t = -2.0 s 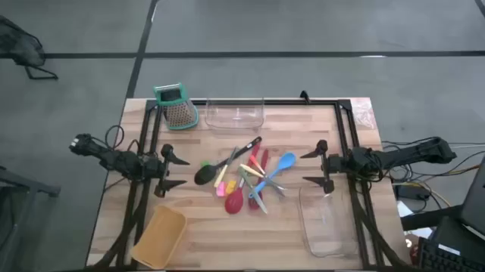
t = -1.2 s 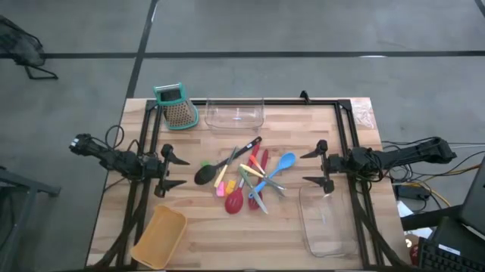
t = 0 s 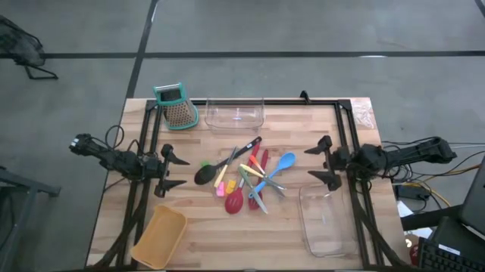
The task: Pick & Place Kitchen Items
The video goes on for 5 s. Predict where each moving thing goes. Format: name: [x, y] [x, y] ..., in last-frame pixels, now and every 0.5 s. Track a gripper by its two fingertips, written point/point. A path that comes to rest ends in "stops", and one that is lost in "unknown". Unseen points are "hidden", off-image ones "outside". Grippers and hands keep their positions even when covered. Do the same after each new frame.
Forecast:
orange-handled knife: [268, 177] [268, 177] [268, 177] [268, 177] [268, 177] [268, 177] [268, 177] [268, 177] [269, 175] [268, 175] [271, 168]
robot's right gripper: [307, 171]/[304, 152] [314, 165]/[307, 147] [289, 160]/[287, 145] [262, 156]/[271, 143] [252, 156]/[260, 146] [256, 165]/[262, 157] [253, 166]/[260, 158] [255, 168]/[260, 162] [257, 166]/[258, 165] [257, 165]/[258, 164] [258, 160]/[259, 159]

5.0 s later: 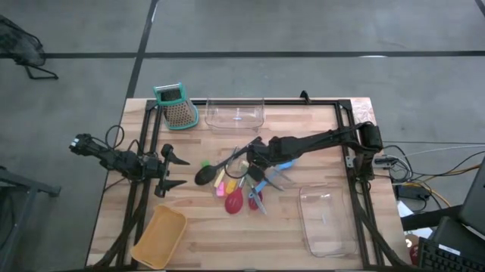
orange-handled knife: [271, 168] [280, 169] [288, 173] [298, 183] [309, 199] [311, 207] [320, 216] [323, 220] stops
robot's right gripper: [258, 160]/[259, 159] [265, 160]/[266, 158] [271, 159]/[273, 158] [283, 172]/[285, 170] [295, 190]/[297, 188] [296, 197]/[297, 195] [306, 206]/[308, 204] [318, 207]/[320, 205] [316, 207]/[319, 206] [316, 209]/[321, 205] [306, 196]/[313, 190]

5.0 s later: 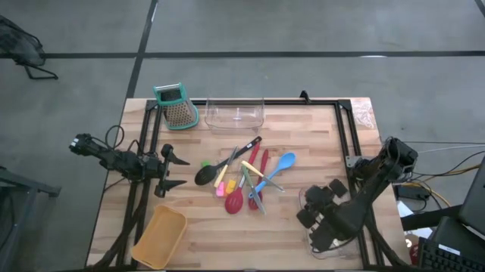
yellow-handled knife: [262, 176] [262, 176] [262, 176] [262, 176] [262, 176] [262, 176] [262, 176] [263, 175] [264, 170] [267, 167] [272, 173]
robot's right gripper: [306, 196]/[313, 190] [285, 176]/[291, 170] [269, 166]/[273, 160] [257, 167]/[261, 160] [254, 169]/[257, 164] [254, 174]/[257, 168] [254, 174]/[257, 169] [255, 171]/[256, 169] [256, 168]/[257, 166] [259, 165]/[260, 163] [262, 171]/[263, 169]

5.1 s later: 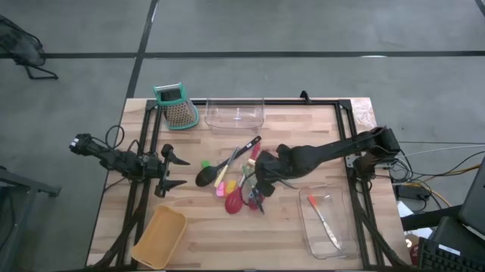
yellow-handled knife: [273, 175] [295, 187] [314, 206] [323, 218] [323, 219] [322, 220] [321, 220] [316, 224] stops
robot's right gripper: [264, 171]/[266, 170] [288, 180]/[290, 179] [308, 201]/[310, 199] [318, 208]/[320, 207] [317, 210]/[319, 208] [317, 210]/[319, 209] [316, 212]/[320, 209] [315, 210]/[321, 204] [291, 191]/[295, 186] [257, 177]/[261, 173] [249, 177]/[255, 171]

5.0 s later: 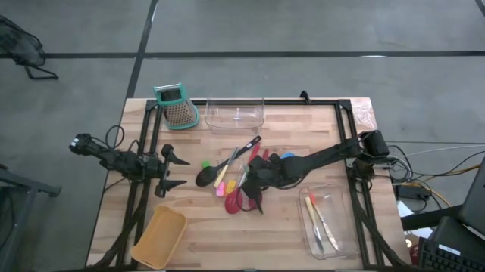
robot's right gripper: [249, 177]/[255, 171] [245, 180]/[250, 175] [246, 180]/[249, 177] [247, 178]/[248, 177] [248, 178]/[248, 178] [246, 180]/[249, 177] stops

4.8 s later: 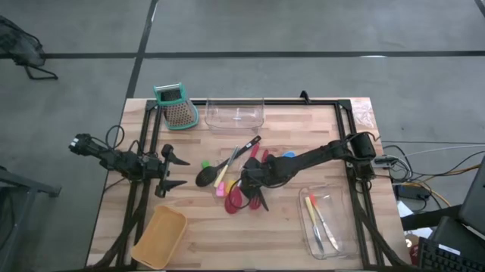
green-handled knife: [257, 190] [257, 190] [258, 189] [260, 187] [261, 189] [270, 200] [279, 210] [292, 214] [305, 216] [314, 208] [322, 212]
robot's right gripper: [253, 177]/[253, 177] [249, 179]/[252, 176] [251, 179]/[256, 174] [252, 177]/[254, 175] [251, 182]/[253, 180] [255, 200]/[256, 198] [263, 213]/[263, 211] [273, 228]/[273, 226] [289, 219]/[290, 217] [306, 199]/[308, 196] [314, 206]/[317, 204]

